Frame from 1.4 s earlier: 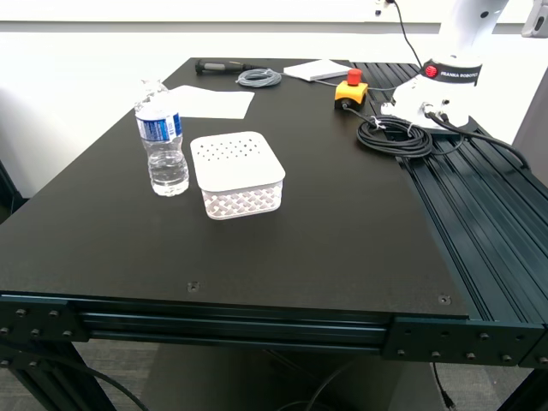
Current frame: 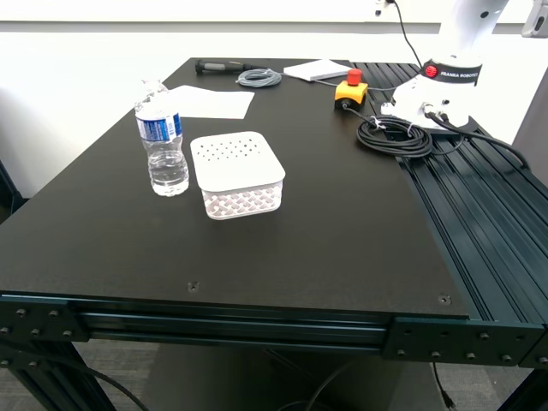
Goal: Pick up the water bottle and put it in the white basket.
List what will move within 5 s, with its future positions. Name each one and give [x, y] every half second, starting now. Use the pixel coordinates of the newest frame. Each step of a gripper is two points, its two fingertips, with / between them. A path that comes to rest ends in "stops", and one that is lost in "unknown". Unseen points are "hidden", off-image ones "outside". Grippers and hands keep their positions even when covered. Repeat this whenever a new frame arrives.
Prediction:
clear water bottle with blue label: [162, 140] [164, 140] [166, 140] [170, 142] [170, 120] [190, 46] [230, 102] [232, 105] [234, 113] [237, 120] [238, 123]
black robot gripper: outside outside outside [159, 100]/[183, 85] [157, 102]/[178, 87] outside [219, 56]/[250, 51] [222, 58]/[251, 53] outside outside outside

